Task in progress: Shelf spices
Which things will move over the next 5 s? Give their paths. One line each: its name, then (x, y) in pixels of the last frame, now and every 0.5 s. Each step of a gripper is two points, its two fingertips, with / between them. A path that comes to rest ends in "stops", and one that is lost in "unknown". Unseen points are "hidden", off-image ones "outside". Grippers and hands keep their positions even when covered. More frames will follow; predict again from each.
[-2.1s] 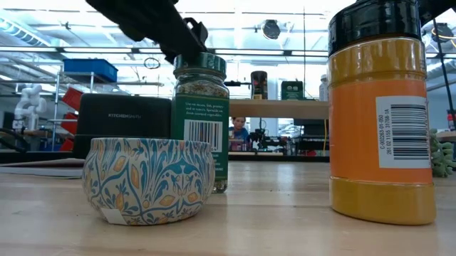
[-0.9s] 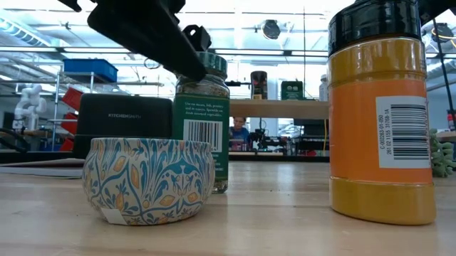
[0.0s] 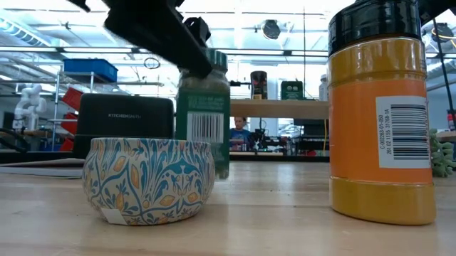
green-lidded herb jar: (204, 114) (232, 65) (232, 64) (232, 63) (230, 73) (228, 79) stops
robot's left gripper: (224, 81)/(208, 73) (245, 37)/(240, 32) (252, 21)/(258, 17) (238, 43)/(246, 38) (228, 57)/(236, 52) (230, 71)/(238, 67) (229, 71)/(237, 67) (229, 71)/(238, 67) (229, 69)/(239, 65) (230, 59)/(239, 54) (227, 40)/(236, 35)
robot's right gripper: (335, 63)/(335, 63) (335, 63)/(335, 63) (335, 63)/(335, 63) (328, 70)/(328, 70) (318, 75)/(318, 75) stops

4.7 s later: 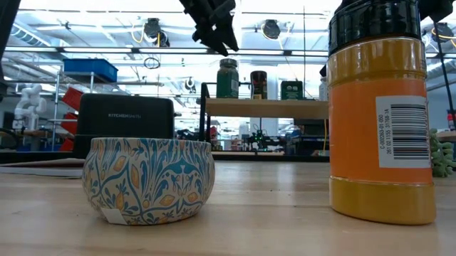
robot's left gripper: (228, 55)/(238, 50) (226, 26)/(234, 19) outside outside outside (205, 27)/(180, 1) (213, 32)/(189, 2) (212, 38)/(189, 8) (213, 69)/(190, 49) (218, 67)/(195, 47) (218, 67)/(195, 47)
robot's right gripper: (320, 73)/(320, 73) (320, 74)/(320, 74) (320, 74)/(320, 74) (321, 58)/(320, 61) (341, 2)/(323, 22) outside outside outside outside/(314, 25) (402, 13)/(320, 51) (399, 17)/(332, 47)

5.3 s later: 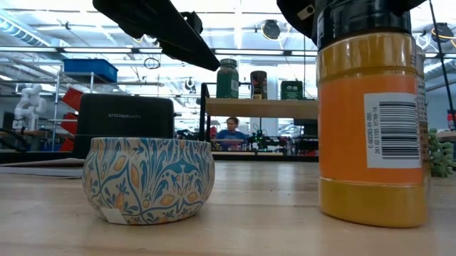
orange spice bottle with black lid: (368, 109) (366, 107) (331, 97) (296, 87) (269, 40) (260, 53) (255, 54) (253, 50) (257, 59) (259, 68) (259, 73)
robot's left gripper: (218, 67)/(195, 47) (218, 67)/(194, 47) (220, 63)/(198, 42) (221, 62)/(198, 40) (226, 58)/(207, 36) (230, 53)/(214, 32) (230, 54)/(214, 32) (229, 54)/(213, 33) (228, 56)/(212, 34) (226, 55)/(209, 34) (225, 57)/(208, 36)
robot's right gripper: (398, 29)/(328, 58) (388, 14)/(324, 42) (352, 11)/(306, 34) (304, 29)/(278, 43) outside/(265, 10) (263, 24)/(260, 30) (256, 34)/(257, 39) (253, 26)/(256, 32) (256, 35)/(259, 41) (256, 51)/(259, 56) (255, 50)/(259, 56)

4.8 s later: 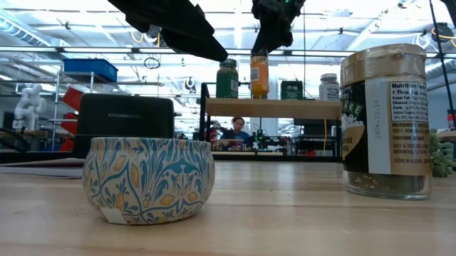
robot's right gripper: (255, 50)/(259, 56) (255, 53)/(259, 59) (252, 57)/(255, 63) (252, 57)/(255, 63) (251, 62)/(256, 68) (252, 62)/(256, 68) (251, 60)/(255, 67) (251, 56)/(256, 64) (261, 25)/(264, 36) (276, 6)/(275, 21) outside/(290, 16)

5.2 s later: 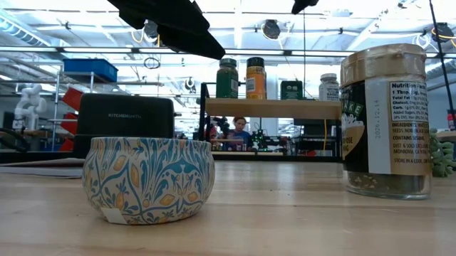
robot's left gripper: (223, 55)/(203, 31) (224, 55)/(206, 33) (225, 54)/(208, 31) (226, 52)/(210, 29) (227, 51)/(210, 27) (227, 51)/(210, 27) (229, 54)/(216, 33) stops
robot's right gripper: outside/(294, 13) outside/(299, 4) outside outside outside outside outside/(348, 5) outside/(347, 20) (414, 13)/(350, 56) (418, 15)/(344, 63) (414, 29)/(340, 72)

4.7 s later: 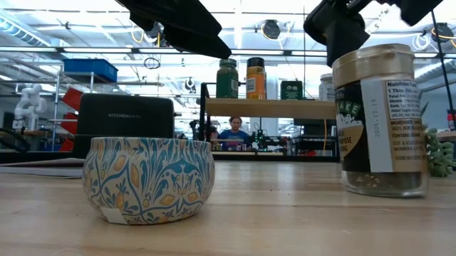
furikake jar with gold lid: (380, 121) (381, 122) (383, 122) (383, 122) (383, 122) (385, 122) (388, 122) (387, 121) (378, 104) (359, 71) (345, 61)
robot's right gripper: (411, 30)/(339, 72) (407, 31)/(336, 72) (423, 0)/(335, 58) (415, 14)/(337, 59) (412, 58)/(341, 85) (400, 66)/(339, 86) (410, 62)/(355, 83) (402, 64)/(351, 83) (401, 43)/(351, 67) (376, 22)/(340, 44) (341, 18)/(321, 34)

